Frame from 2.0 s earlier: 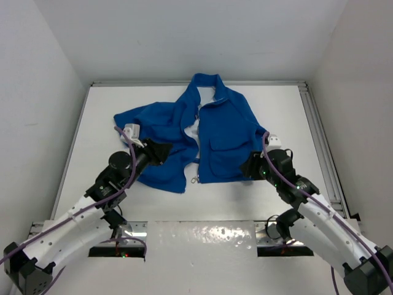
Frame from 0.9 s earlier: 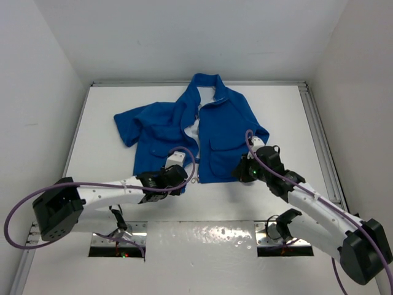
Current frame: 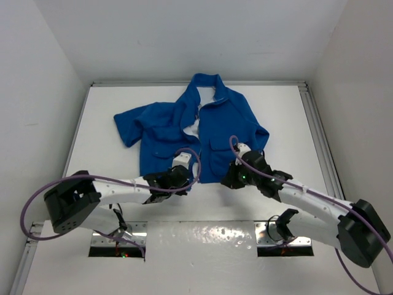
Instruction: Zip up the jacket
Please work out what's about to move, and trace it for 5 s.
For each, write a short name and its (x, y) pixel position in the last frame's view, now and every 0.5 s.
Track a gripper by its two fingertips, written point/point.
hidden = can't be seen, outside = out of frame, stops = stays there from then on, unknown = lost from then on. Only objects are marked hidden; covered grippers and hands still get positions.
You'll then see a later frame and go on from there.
robot's left gripper: (184, 184)/(185, 184) (195, 173)/(195, 173) (193, 177)/(194, 177) (193, 177)/(194, 177) (194, 178)/(195, 178) (194, 177)/(194, 177) (193, 177)/(195, 178) (194, 178)/(197, 179) (195, 177)/(196, 178) (192, 174)/(192, 174) (185, 166)/(186, 166)
robot's right gripper: (221, 182)/(222, 181) (202, 172)/(207, 172) (197, 171)/(200, 172) (196, 171)/(200, 172) (194, 171)/(195, 171) (192, 171)/(195, 172) (193, 170)/(193, 170) (191, 172)/(191, 172) (188, 172)/(188, 172) (183, 170)/(188, 169) (207, 169)/(207, 169)

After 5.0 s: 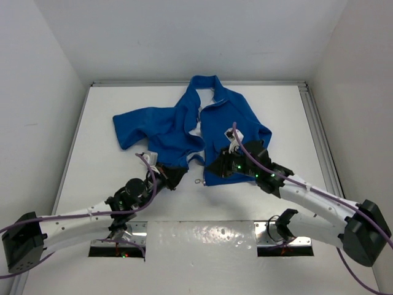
robot's left gripper: (185, 166)/(186, 166) (187, 160)/(188, 160) (184, 158)/(185, 158) (179, 156)/(180, 156) (177, 156)/(177, 156) stops
robot's right gripper: (205, 168)/(206, 167) (213, 180)/(215, 179) (207, 179)/(214, 176) (207, 179)/(214, 176) (209, 178)/(216, 176) (209, 180)/(215, 178) (211, 179)/(211, 179) (210, 179)/(217, 177) (207, 182)/(215, 179) (212, 180)/(212, 180) (200, 150)/(200, 150)

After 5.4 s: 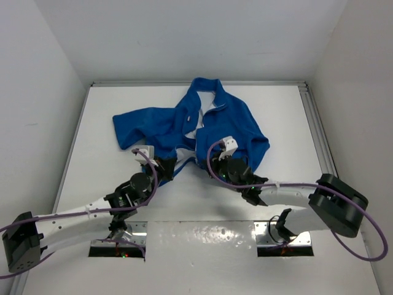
robot's left gripper: (174, 156)/(174, 156) (174, 156)/(175, 156) (182, 149)/(183, 150) (190, 150)/(191, 150) (194, 153)/(194, 154) (195, 155)/(196, 155) (195, 154)/(196, 154) (195, 153)/(196, 154) (194, 151)/(194, 152) (195, 153)/(196, 153) (196, 153)/(197, 154)
robot's right gripper: (203, 159)/(203, 159) (202, 148)/(202, 148) (207, 154)/(208, 154) (207, 155)/(207, 155) (208, 157)/(208, 157) (209, 158)/(209, 158) stops

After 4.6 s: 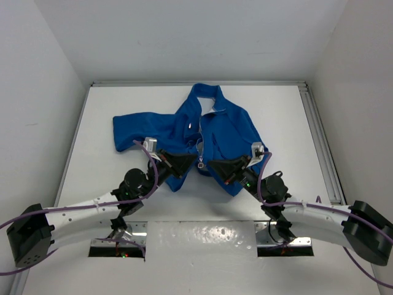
robot's left gripper: (196, 153)/(196, 153) (196, 154)/(197, 154) (197, 156)/(198, 156) (197, 159)/(197, 159) (194, 159)/(194, 159) (194, 160)/(194, 161) (191, 163)/(191, 163) (191, 167)/(192, 167) (196, 172)/(196, 172) (198, 188)/(198, 188) (199, 187)/(199, 187)
robot's right gripper: (209, 160)/(209, 160) (209, 160)/(209, 160) (208, 161)/(208, 161) (206, 160)/(206, 160) (203, 161)/(203, 161) (199, 156)/(199, 156) (197, 154)/(197, 154) (200, 157)/(201, 157) (198, 157)/(198, 157) (205, 168)/(217, 164) (210, 189)/(211, 189)

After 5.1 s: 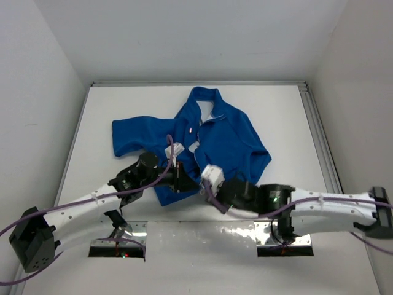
robot's left gripper: (198, 185)/(199, 185) (199, 184)/(200, 184) (199, 183)/(199, 183) (198, 181)/(199, 181) (198, 176)/(198, 176) (191, 162)/(191, 162) (190, 162)/(190, 163) (184, 165)/(185, 165) (177, 168)/(177, 168) (174, 173)/(175, 173) (175, 174)/(175, 174)
robot's right gripper: (206, 199)/(206, 199) (205, 196)/(211, 186) (207, 188)/(213, 178) (206, 186)/(213, 176) (202, 188)/(209, 179) (198, 195)/(207, 181) (207, 185)/(212, 179) (197, 192)/(205, 186) (186, 205)/(197, 199) (192, 190)/(203, 186) (195, 179)/(204, 177)

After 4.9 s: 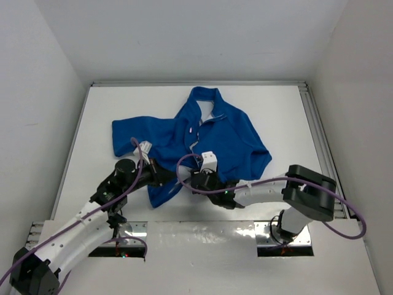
robot's right gripper: (193, 181)/(205, 179) (206, 182)/(206, 182) (211, 217)/(211, 217) (178, 217)/(186, 207) (203, 210)/(204, 209) (192, 208)/(198, 203) (192, 212)/(201, 206) (193, 211)/(202, 205) (190, 211)/(200, 205) (195, 208)/(197, 207) (197, 205)/(197, 205)

